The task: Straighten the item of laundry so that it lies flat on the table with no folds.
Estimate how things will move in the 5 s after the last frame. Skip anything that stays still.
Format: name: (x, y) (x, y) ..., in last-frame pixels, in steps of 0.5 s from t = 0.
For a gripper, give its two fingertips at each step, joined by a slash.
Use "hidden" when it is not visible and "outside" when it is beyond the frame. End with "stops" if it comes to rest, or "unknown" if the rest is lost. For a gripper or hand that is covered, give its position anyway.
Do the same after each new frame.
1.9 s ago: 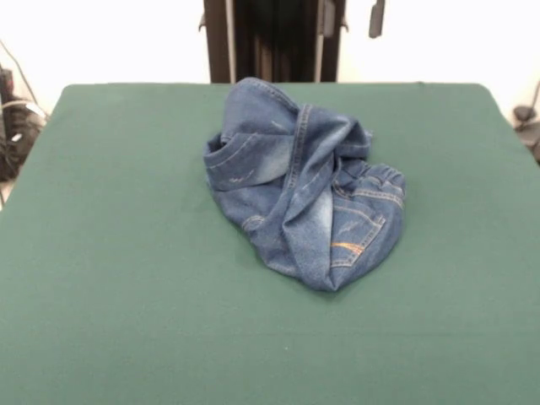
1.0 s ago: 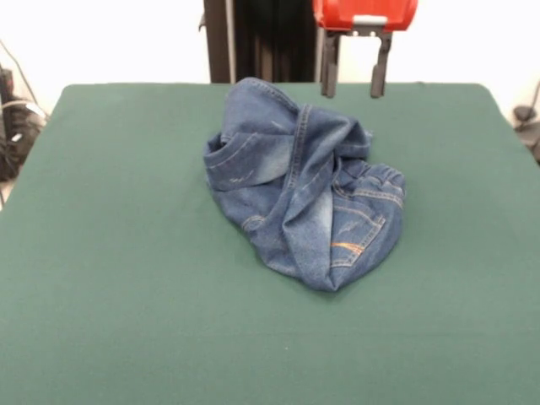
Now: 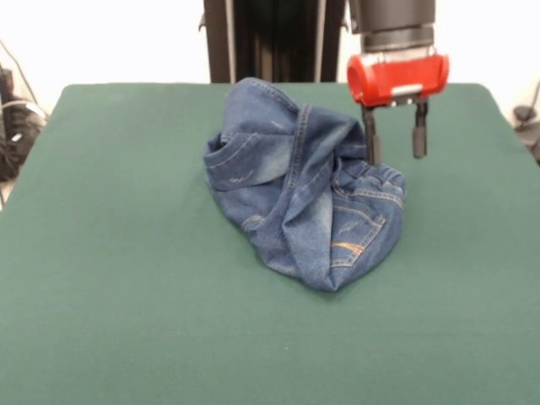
gripper: (419, 155)/(386, 160) (422, 170)/(391, 176) (417, 177)/(390, 183) (386, 173)/(359, 177) (359, 182)/(332, 185) (357, 191)/(329, 196) (358, 191)/(330, 197) (352, 191)/(335, 195) (352, 191)/(335, 195) (351, 190)/(336, 194) (347, 171)/(347, 171)

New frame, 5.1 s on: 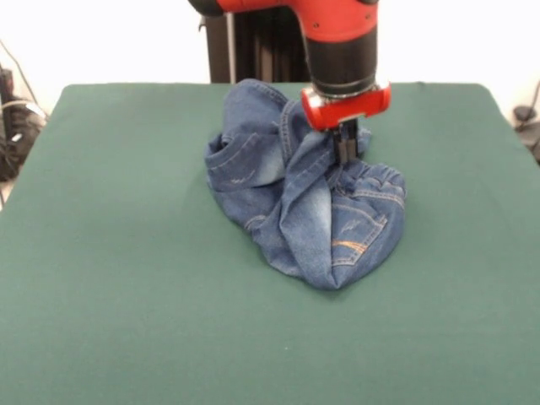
blue denim jeans: (305, 185) (305, 185) (305, 185) (304, 185) (303, 186) (300, 185) (294, 185) (292, 185) (290, 184) (287, 183) (281, 182)
gripper: (348, 167)/(348, 167) (361, 145)/(361, 145) (385, 150)/(385, 150) (415, 158)/(396, 166) (405, 166)/(383, 175) (385, 167)/(365, 173) (367, 164)/(346, 167) (359, 163)/(339, 166) (349, 169)/(331, 171) (338, 157)/(322, 155) (329, 139)/(314, 135)

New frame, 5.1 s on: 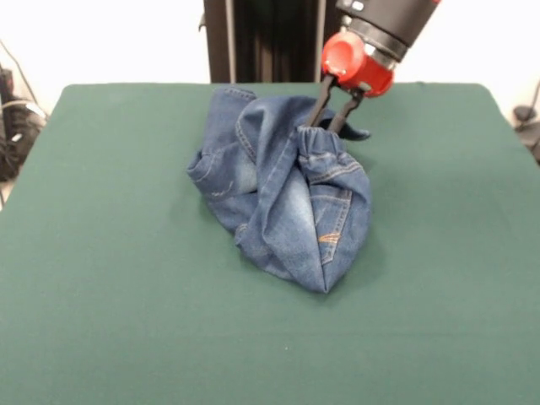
blue denim jeans: (280, 181) (283, 185) (283, 186) (283, 185) (287, 186) (295, 188) stops
gripper: (328, 138)/(312, 133) (326, 153)/(309, 148) (329, 161)/(312, 156) (323, 156)/(306, 150) (322, 143)/(302, 134) (323, 138)/(302, 128) (317, 167)/(290, 162) (328, 184)/(298, 186) (374, 172)/(345, 179) (403, 159)/(374, 169) (442, 155)/(419, 166)

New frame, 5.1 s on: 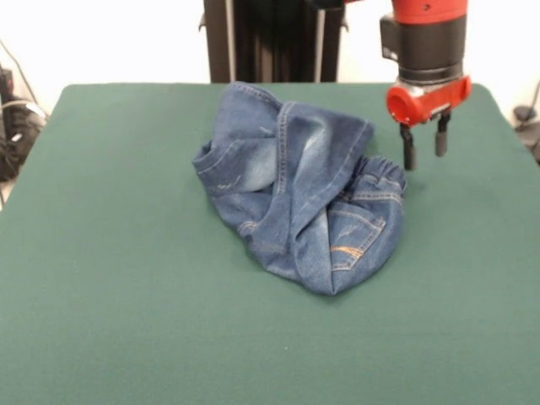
gripper: (442, 155)/(419, 166) (413, 157)/(393, 164) (396, 152)/(377, 157) (385, 149)/(366, 151) (379, 150)/(359, 151) (366, 164)/(345, 165) (355, 179)/(332, 182) (357, 198)/(331, 203) (379, 189)/(352, 196) (395, 172)/(367, 182) (425, 169)/(399, 179)

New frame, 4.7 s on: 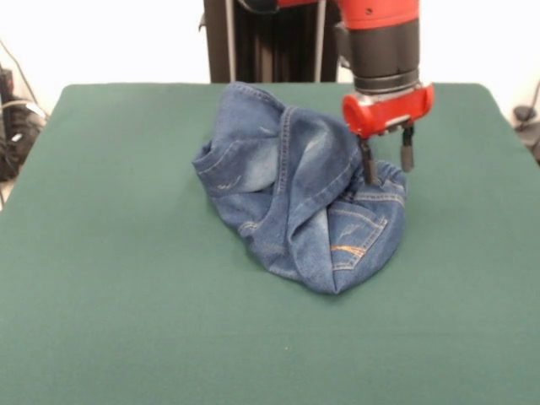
gripper: (404, 171)/(377, 181) (435, 169)/(411, 180) (439, 171)/(416, 182) (430, 173)/(407, 182) (432, 171)/(410, 180) (425, 171)/(402, 179) (423, 173)/(400, 181) (422, 173)/(399, 182) (409, 176)/(386, 183) (384, 178)/(362, 183) (371, 180)/(348, 183)

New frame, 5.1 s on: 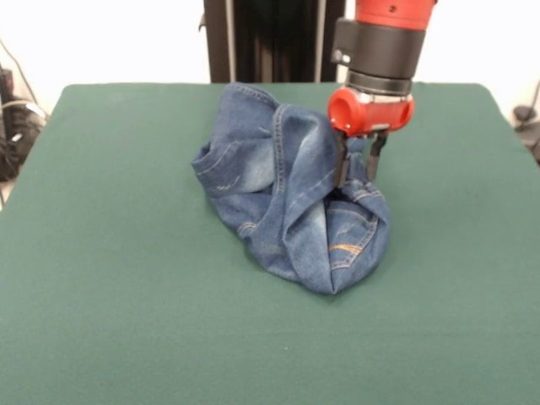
blue denim jeans: (292, 186) (288, 186) (287, 187) (288, 187) (290, 187) (297, 186) (310, 186) (326, 181) (349, 171) (371, 159) (391, 134)
gripper: (366, 181)/(344, 184) (350, 189)/(327, 194) (347, 200)/(337, 202) (345, 202)/(344, 202) (349, 197)/(348, 197) (396, 188)/(395, 188) (409, 181)/(408, 181) (418, 166)/(416, 166) (431, 135)/(430, 135) (447, 109)/(446, 109) (455, 66)/(453, 66)

